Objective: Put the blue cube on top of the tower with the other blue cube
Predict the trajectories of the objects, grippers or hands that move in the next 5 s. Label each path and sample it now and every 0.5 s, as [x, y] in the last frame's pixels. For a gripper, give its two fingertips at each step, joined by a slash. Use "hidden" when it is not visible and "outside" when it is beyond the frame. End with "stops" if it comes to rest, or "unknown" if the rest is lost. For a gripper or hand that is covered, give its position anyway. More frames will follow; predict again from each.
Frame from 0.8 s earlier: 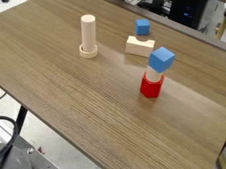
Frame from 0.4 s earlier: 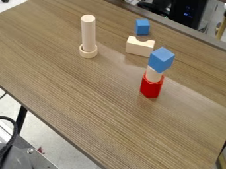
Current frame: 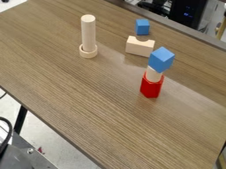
blue cube: [142, 27] [142, 27] [142, 27] [142, 27] [141, 26] [141, 23] [141, 19] hidden hidden [148, 26] [156, 34]
black robot gripper: outside outside [146, 16]/[129, 5] [147, 22]/[131, 13] [147, 28]/[132, 19] [144, 30]/[132, 21] [141, 30]/[131, 22] outside outside [140, 41]/[141, 27] [147, 47]/[149, 34]

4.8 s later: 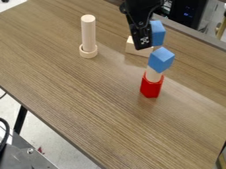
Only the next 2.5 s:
blue cube: [155, 33] [158, 35] [162, 37] [166, 39] [167, 42] [167, 46]
black robot gripper: [146, 47]/[147, 33] [149, 48]/[151, 35] [152, 50]/[154, 36] [155, 51]/[158, 37] [154, 56]/[158, 40] [153, 63]/[157, 43]

